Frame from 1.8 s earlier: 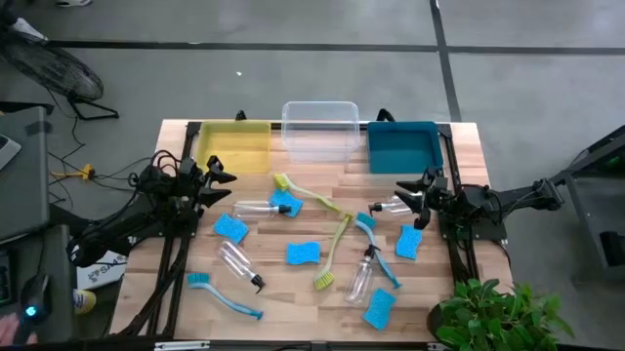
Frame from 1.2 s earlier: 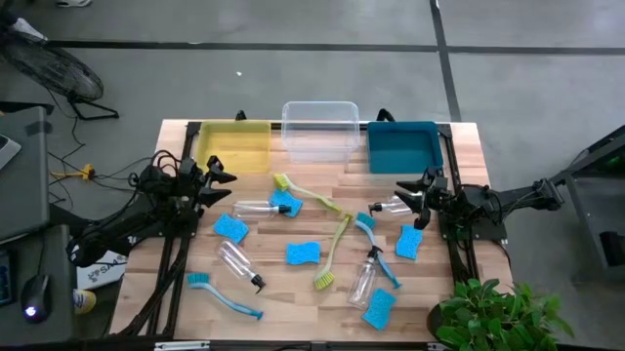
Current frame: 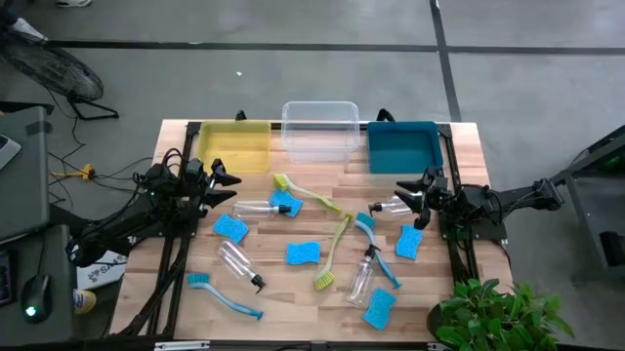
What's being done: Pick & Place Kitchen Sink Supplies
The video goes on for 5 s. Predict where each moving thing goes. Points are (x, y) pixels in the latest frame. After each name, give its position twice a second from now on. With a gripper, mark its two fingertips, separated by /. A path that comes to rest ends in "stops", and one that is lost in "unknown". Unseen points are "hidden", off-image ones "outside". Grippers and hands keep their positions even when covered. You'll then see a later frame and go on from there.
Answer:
robot's right gripper: (394, 191)/(396, 183) (397, 182)/(400, 175) (390, 185)/(393, 176) (370, 199)/(373, 185) (377, 211)/(377, 195) (378, 216)/(376, 201) stops

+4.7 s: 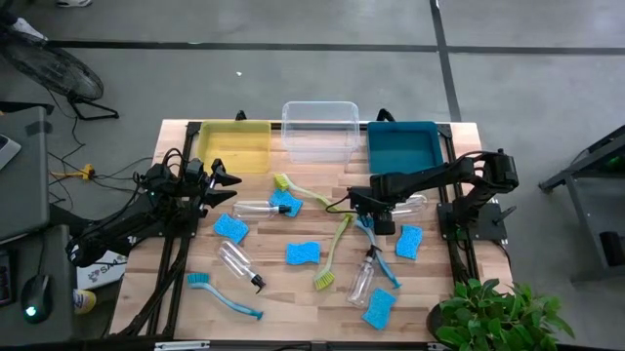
clear pump bottle: (399, 206) (394, 207) (396, 194) (398, 181) (408, 169) (413, 164) (415, 154) (418, 149) (422, 145) stops
robot's right gripper: (379, 212)/(379, 204) (373, 211)/(373, 203) (361, 192)/(362, 184) (367, 160)/(373, 153) (396, 138)/(405, 136) (416, 132)/(425, 132) (420, 122)/(429, 123) (422, 121)/(431, 122) (433, 118)/(441, 121) (432, 115)/(441, 118) (428, 115)/(440, 117)

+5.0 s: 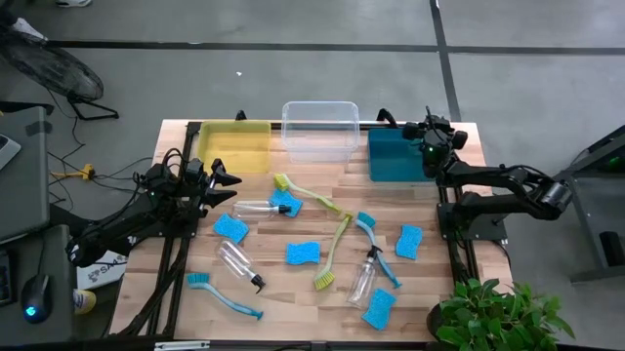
robot's right gripper: (428, 115)/(440, 117) (426, 114)/(442, 117) (426, 117)/(443, 118) (426, 119)/(443, 120) (422, 117)/(438, 118) (418, 119)/(435, 119) (416, 122)/(432, 121) (417, 122)/(433, 123) (418, 123)/(433, 124) (417, 127)/(433, 128) (388, 146)/(403, 140)

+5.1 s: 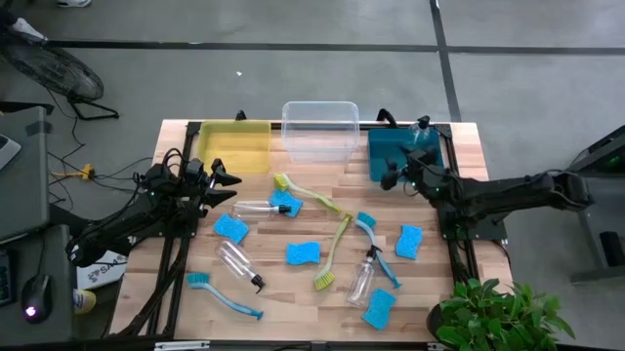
clear pump bottle: (363, 278) (363, 278) (363, 278) (363, 278) (364, 278) (364, 278) (363, 278) (362, 277) (360, 276) (357, 262) (354, 244)
robot's right gripper: (382, 152)/(395, 144) (371, 168)/(381, 156) (363, 193)/(371, 180) (381, 239)/(376, 222) (378, 248)/(368, 234) (376, 256)/(363, 245) (376, 258)/(364, 247) (373, 260)/(361, 248) (369, 255)/(361, 247) stops

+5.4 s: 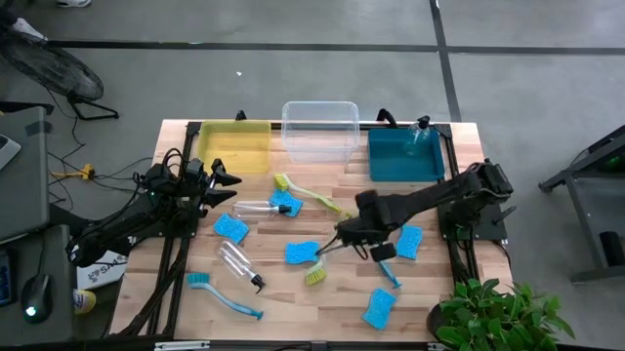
clear pump bottle: (352, 230) (346, 207) (345, 197) (359, 196) (363, 202) (357, 214) (342, 223) (329, 228) (317, 223) stops
robot's left gripper: (242, 181)/(238, 192) (242, 181)/(238, 192) (242, 181)/(238, 192) (242, 181)/(238, 192) (242, 181)/(238, 192) (242, 181)/(238, 192) (242, 181)/(238, 192) (244, 185)/(240, 197) (244, 191)/(239, 204) (253, 199)/(249, 213) (268, 196)/(265, 218)
robot's right gripper: (373, 231)/(370, 222) (380, 213)/(381, 204) (380, 208)/(383, 200) (394, 214)/(398, 206) (395, 214)/(397, 205) (392, 219)/(394, 210) (372, 227)/(373, 219) (350, 236)/(352, 228) (337, 231)/(339, 222) stops

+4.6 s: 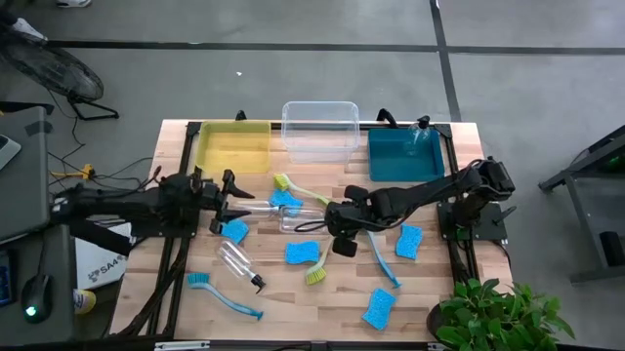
clear pump bottle: (314, 220) (314, 220) (320, 221) (321, 214) (314, 212) (308, 211) (308, 211) (307, 211) (307, 211) (306, 208) (306, 206)
robot's left gripper: (255, 199)/(252, 213) (273, 196)/(270, 220) (292, 203)/(288, 228) (293, 204)/(289, 229) (295, 201)/(291, 226) (296, 202)/(294, 226) (296, 204)/(294, 224) (296, 204)/(294, 225) (295, 203)/(294, 223) (300, 197)/(298, 218) (297, 193)/(292, 218)
robot's right gripper: (336, 226)/(338, 218) (337, 226)/(339, 217) (344, 223)/(346, 214) (343, 220)/(346, 212) (335, 220)/(338, 212) (333, 218)/(335, 210) (332, 217)/(334, 210) (332, 220)/(334, 212) (332, 222)/(335, 211) (348, 217)/(352, 204) (346, 221)/(353, 210)

